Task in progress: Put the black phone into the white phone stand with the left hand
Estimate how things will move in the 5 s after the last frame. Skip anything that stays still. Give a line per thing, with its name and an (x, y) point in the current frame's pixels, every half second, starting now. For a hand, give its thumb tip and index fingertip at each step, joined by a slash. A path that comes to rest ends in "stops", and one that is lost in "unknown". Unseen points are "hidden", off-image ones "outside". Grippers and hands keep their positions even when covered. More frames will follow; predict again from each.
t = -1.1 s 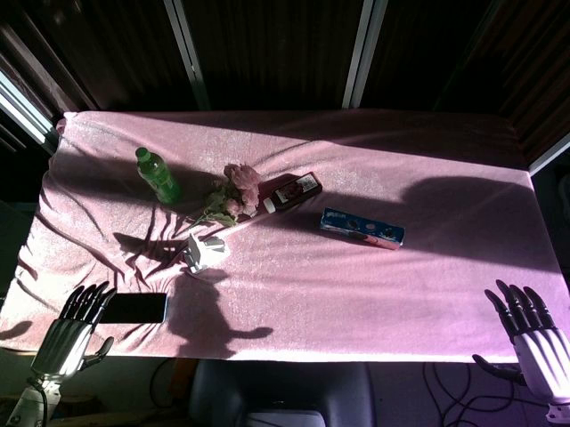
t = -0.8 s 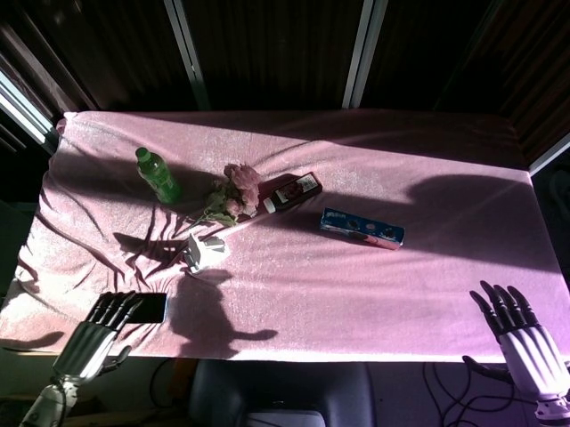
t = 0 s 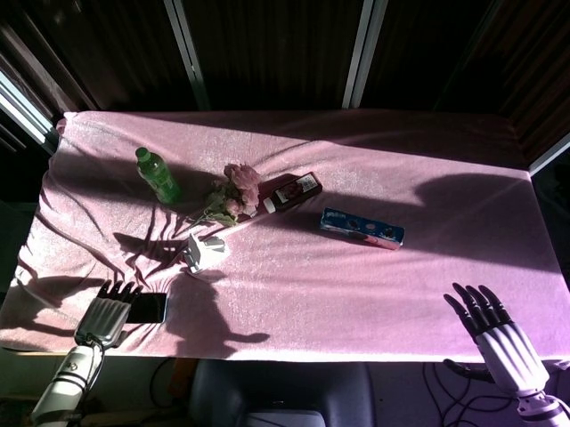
black phone: (132, 308) (132, 308) (132, 307) (134, 306) (142, 292) (154, 258) (168, 237) (178, 241) (188, 244) stops
left robot hand: (125, 334)/(141, 287) (136, 331)/(151, 287) (140, 326)/(153, 286) (142, 324)/(153, 289) (155, 307)/(153, 270) (160, 273)/(153, 240) (175, 250)/(163, 224) (185, 255)/(172, 229) (194, 259)/(182, 232) (196, 260)/(185, 234) (197, 260)/(187, 234)
right robot hand: (444, 361)/(444, 295) (445, 360)/(447, 294) (446, 360)/(448, 294) (447, 360)/(450, 294) (449, 361)/(451, 295) (448, 361)/(450, 295) (450, 359)/(453, 294) stops

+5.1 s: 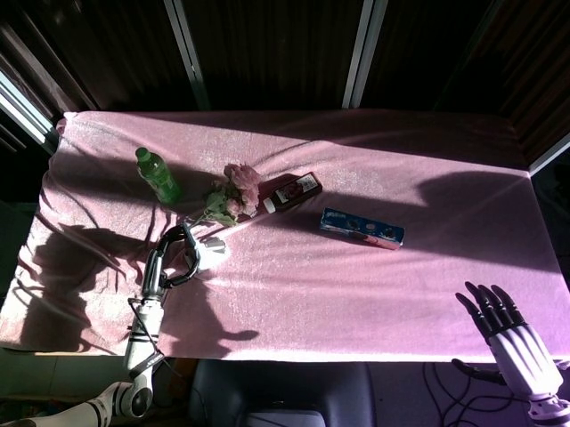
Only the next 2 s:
left robot hand: (198, 260)/(187, 234) (199, 262)/(191, 233) (198, 261)/(186, 225) (198, 261)/(179, 218) (151, 286)/(143, 238)

